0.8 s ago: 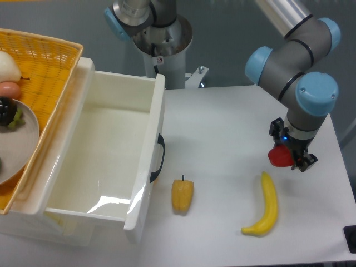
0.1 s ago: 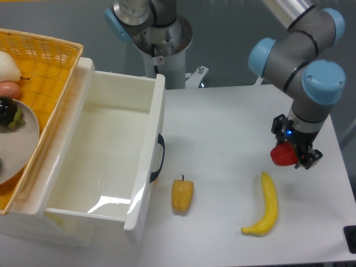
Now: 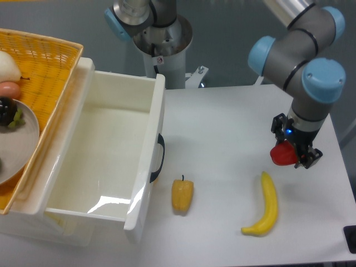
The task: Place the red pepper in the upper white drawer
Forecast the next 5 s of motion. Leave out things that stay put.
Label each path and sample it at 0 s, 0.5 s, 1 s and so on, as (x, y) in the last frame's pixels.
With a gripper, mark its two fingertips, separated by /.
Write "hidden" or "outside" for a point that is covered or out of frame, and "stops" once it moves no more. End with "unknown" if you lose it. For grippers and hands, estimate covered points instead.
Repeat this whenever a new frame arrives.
red bell pepper: (284, 154) (256, 142) (227, 130) (195, 124) (158, 126) (122, 127) (119, 135) (116, 143) (113, 151) (110, 154) (110, 157)
gripper: (293, 161)/(283, 151) (274, 149)/(264, 139) (233, 144)/(222, 134) (202, 124)/(191, 113) (149, 131)/(143, 119) (126, 139)/(123, 126) (117, 146)/(114, 133) (115, 157)/(114, 144) (113, 162)/(112, 148) (110, 167)/(109, 150) (110, 171)/(109, 149)

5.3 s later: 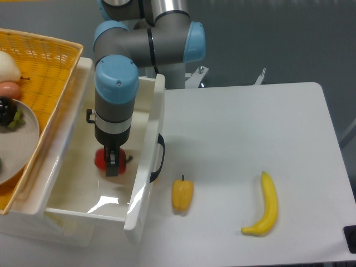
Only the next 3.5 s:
red bell pepper: (110, 160) (112, 169) stops
gripper: (110, 173)/(109, 148) (111, 174)/(110, 145) (116, 170)/(111, 141) (128, 159)/(114, 133) (191, 154)/(161, 134) (262, 155)/(226, 140) (279, 165)/(247, 152) (284, 183)/(257, 166)

